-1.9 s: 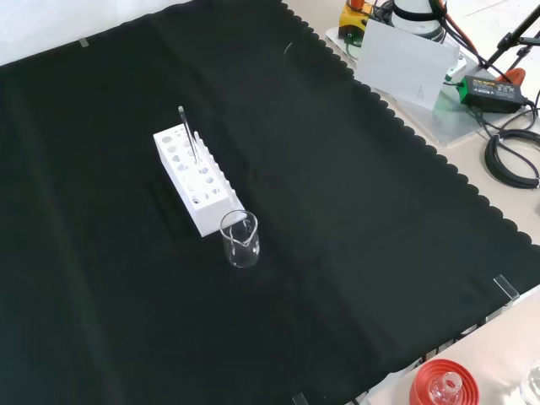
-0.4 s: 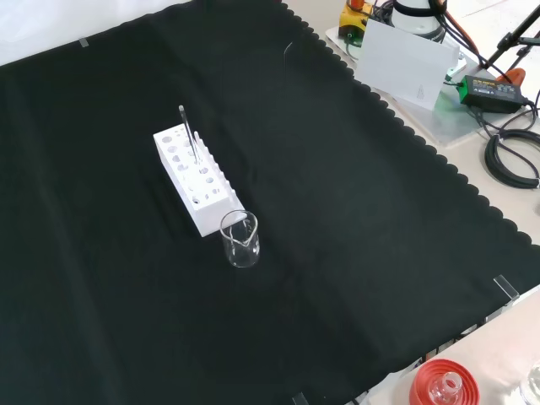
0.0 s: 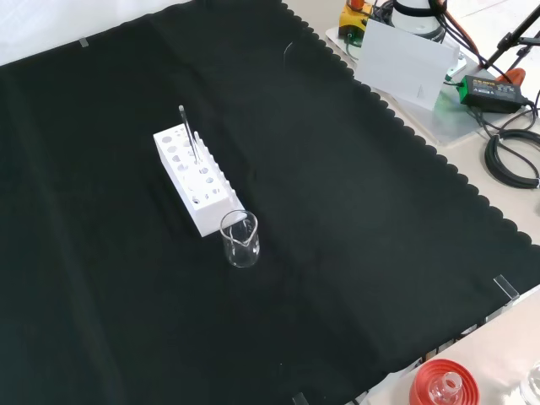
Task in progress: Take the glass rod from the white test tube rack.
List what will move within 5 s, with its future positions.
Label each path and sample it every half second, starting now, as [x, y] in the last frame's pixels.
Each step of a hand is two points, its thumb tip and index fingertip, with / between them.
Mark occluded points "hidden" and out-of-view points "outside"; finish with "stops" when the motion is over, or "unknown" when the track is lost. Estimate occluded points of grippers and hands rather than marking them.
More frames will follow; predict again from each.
white five-fingered robot hand: outside outside outside outside outside outside outside outside [212, 63]/[144, 62] [211, 61]/[143, 60] [205, 76]/[141, 80]

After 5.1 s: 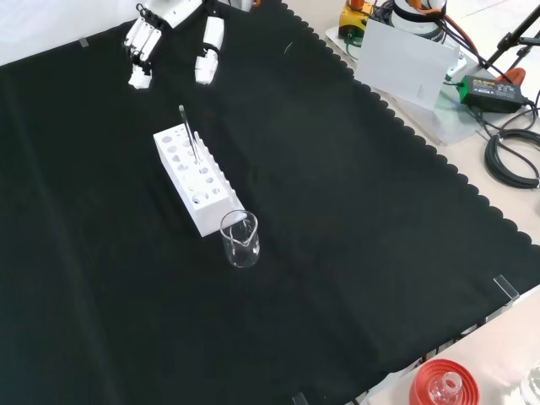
clear glass rod: [193, 149] [193, 149] [193, 149] [193, 149] [193, 149] [193, 149] [193, 149] [193, 149] [193, 149] [193, 146] [192, 136]
white five-fingered robot hand: [203, 80]/[140, 85] [208, 91]/[146, 99] [210, 100]/[152, 109] [212, 108]/[156, 120] [212, 119]/[164, 131] [209, 121]/[168, 132] [204, 121]/[172, 130] [197, 121]/[175, 129] [189, 121]/[179, 127] [189, 117]/[179, 122] [188, 105]/[177, 111]

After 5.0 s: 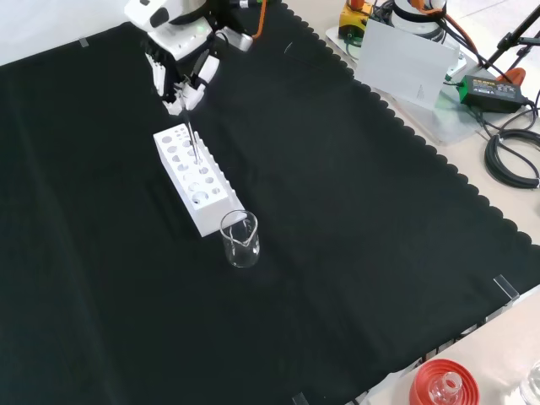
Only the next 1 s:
clear glass rod: [192, 136] [193, 116] [203, 96]
white five-fingered robot hand: [188, 105]/[177, 111] [193, 81]/[180, 87] [204, 59]/[191, 64]

